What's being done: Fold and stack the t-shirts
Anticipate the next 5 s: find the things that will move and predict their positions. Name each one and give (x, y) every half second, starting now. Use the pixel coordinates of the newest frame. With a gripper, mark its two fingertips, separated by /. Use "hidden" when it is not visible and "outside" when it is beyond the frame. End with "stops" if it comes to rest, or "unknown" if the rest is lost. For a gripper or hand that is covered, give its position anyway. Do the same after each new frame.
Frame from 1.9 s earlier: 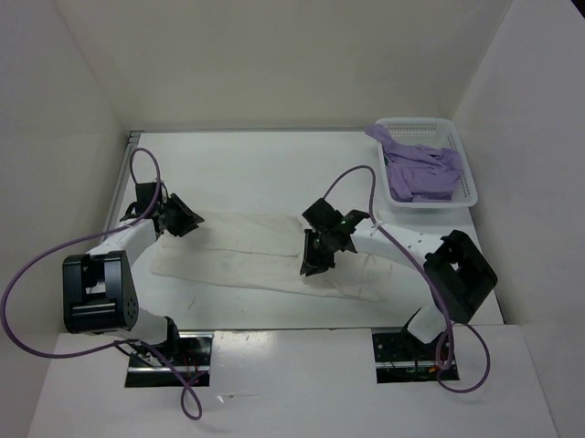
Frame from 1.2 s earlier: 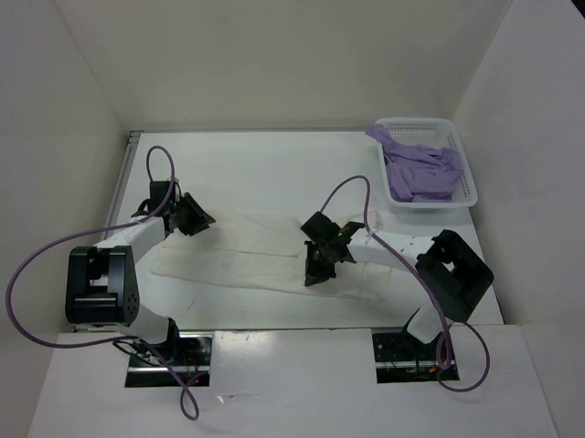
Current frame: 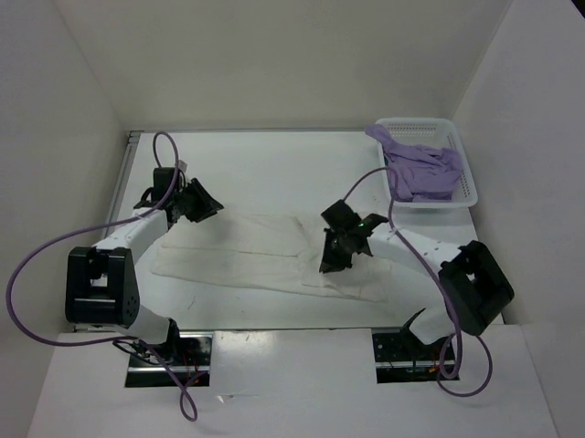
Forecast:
white t-shirt: (272, 254) (251, 231) (233, 211) (237, 209) (242, 211) (257, 217) (299, 221) (299, 222) (301, 235) (304, 239) (311, 213)
robot's left gripper: (217, 211)/(222, 207) (220, 219)/(226, 215) (222, 221)/(230, 216) (203, 223)/(221, 208) (202, 219)/(206, 215) (215, 229)/(222, 224) (243, 277)/(257, 272) (245, 303)/(257, 299) (254, 306)/(254, 306) (254, 287)/(254, 287) (273, 212)/(273, 212)
robot's right gripper: (322, 270)/(323, 270) (334, 234)/(334, 234) (281, 168)/(281, 168) (272, 188)/(272, 188) (229, 247)/(242, 251) (297, 242)/(297, 242) (326, 267)/(339, 275) (326, 303)/(338, 313) (323, 314)/(323, 314) (325, 308)/(325, 308) (348, 223)/(348, 223)

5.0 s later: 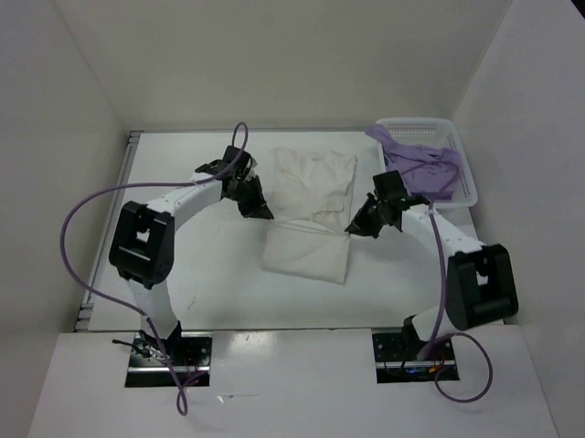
white t-shirt: (311, 213) (311, 209) (311, 209) (308, 212) (308, 213) (306, 231) (308, 220) (314, 211) stops
robot's left gripper: (272, 217)/(272, 217) (263, 206)/(270, 202) (283, 239)/(287, 237) (264, 261)/(276, 254) (266, 264)/(274, 260) (265, 269)/(265, 269) (259, 225)/(259, 225) (279, 187)/(284, 185) (282, 179)/(289, 175) (282, 222)/(288, 218) (291, 191)/(297, 188)
robot's right gripper: (347, 231)/(347, 231) (347, 206)/(351, 209) (328, 225)/(328, 225) (336, 259)/(338, 259) (339, 266)/(350, 273) (332, 278)/(332, 278) (342, 230)/(342, 230) (354, 197)/(354, 197) (340, 189)/(340, 189) (312, 187)/(312, 187) (318, 186)/(319, 186)

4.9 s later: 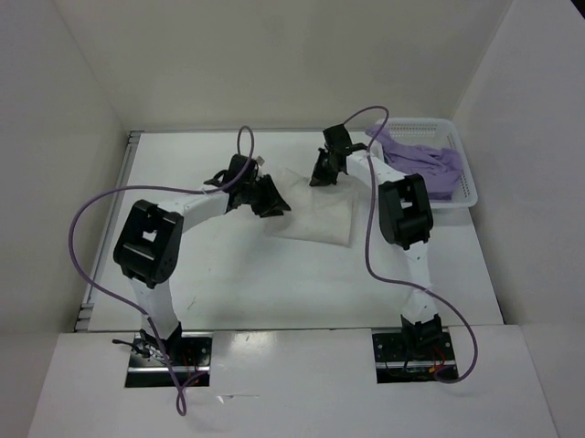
white t-shirt: (314, 207) (311, 208) (302, 209) (299, 208) (299, 201) (216, 169) (173, 164) (170, 164) (168, 164) stops
robot's left gripper: (284, 212)/(290, 209) (291, 188)/(296, 184) (263, 191)/(273, 181) (248, 213)/(260, 204) (273, 198)/(273, 198) (170, 185)/(173, 178) (156, 192)/(160, 180) (214, 173)/(214, 173) (199, 170)/(203, 163) (221, 162)/(238, 147) (251, 216)/(263, 208)
robot's right gripper: (311, 183)/(311, 183) (335, 216)/(335, 216) (342, 227)/(343, 228) (337, 217)/(344, 221) (336, 220)/(343, 224) (336, 222)/(343, 226) (335, 226)/(342, 229) (338, 227)/(338, 227) (340, 200)/(343, 202) (377, 144)/(397, 158) (393, 143)/(406, 156)

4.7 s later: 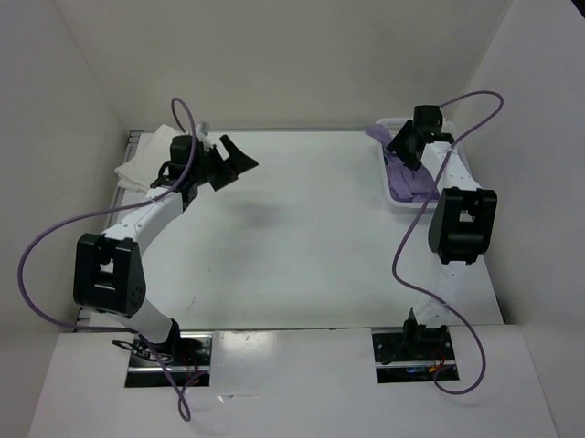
purple t-shirt: (420, 168) (419, 165) (418, 163) (391, 127) (293, 169) (277, 233) (288, 237) (288, 236) (288, 236) (286, 233) (281, 224)
robot's left gripper: (238, 176)/(256, 163) (252, 217)/(265, 209) (252, 216)/(264, 208) (241, 194)/(253, 183) (188, 185)/(197, 169) (191, 189)/(202, 174) (240, 246)/(257, 239) (268, 236)/(282, 232) (282, 232)/(283, 232) (243, 195)/(243, 195) (188, 115)/(188, 115)
robot's right gripper: (390, 152)/(404, 163) (387, 137)/(399, 152) (391, 141)/(391, 141) (390, 50)/(390, 50) (322, 31)/(322, 31) (324, 161)/(329, 167) (300, 225)/(313, 228) (299, 257)/(313, 259) (307, 258)/(307, 258) (327, 221)/(327, 221) (338, 121)/(338, 121)

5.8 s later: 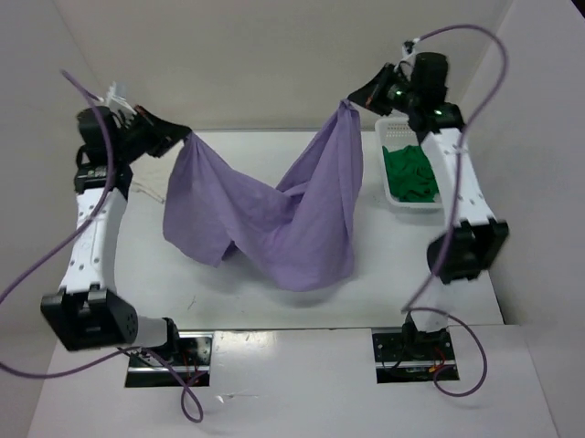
purple t-shirt: (273, 211) (284, 219) (284, 219) (284, 219) (284, 219) (284, 219) (286, 218) (284, 212) (277, 198) (269, 185) (272, 137)
robot's left gripper: (189, 128)/(189, 128) (206, 153)/(215, 142) (182, 211)/(186, 206) (163, 249)/(170, 238) (162, 246)/(165, 241) (166, 241)/(166, 241) (170, 200)/(170, 200) (166, 180)/(166, 180) (169, 174)/(169, 174) (192, 181)/(192, 181) (74, 45)/(74, 45)
robot's right gripper: (350, 97)/(350, 97) (346, 130)/(351, 133) (316, 246)/(317, 247) (312, 263)/(318, 266) (323, 257)/(329, 262) (330, 255)/(340, 264) (353, 271)/(362, 281) (359, 277)/(366, 287) (351, 282)/(356, 288) (351, 240)/(351, 240) (438, 74)/(438, 74)

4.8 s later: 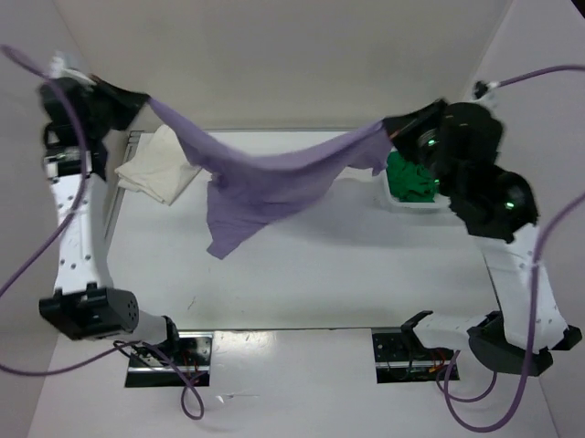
purple t-shirt: (264, 176) (268, 164) (263, 162) (262, 98) (259, 138) (281, 195) (283, 203) (283, 196) (284, 191) stops
robot's left gripper: (149, 96)/(149, 96) (53, 23)/(53, 23) (148, 89)/(148, 89) (99, 17)/(99, 17) (145, 135)/(145, 135) (188, 249)/(188, 249) (179, 210)/(179, 210) (189, 175)/(189, 175) (204, 166)/(204, 166) (183, 190)/(200, 172) (178, 240)/(187, 228)
robot's right gripper: (385, 120)/(385, 120) (446, 46)/(446, 46) (351, 79)/(351, 79) (406, 20)/(406, 20) (376, 172)/(376, 172) (374, 246)/(374, 246) (375, 254)/(375, 254) (382, 211)/(382, 211) (382, 209)/(382, 209) (374, 196)/(381, 200) (358, 241)/(361, 243)

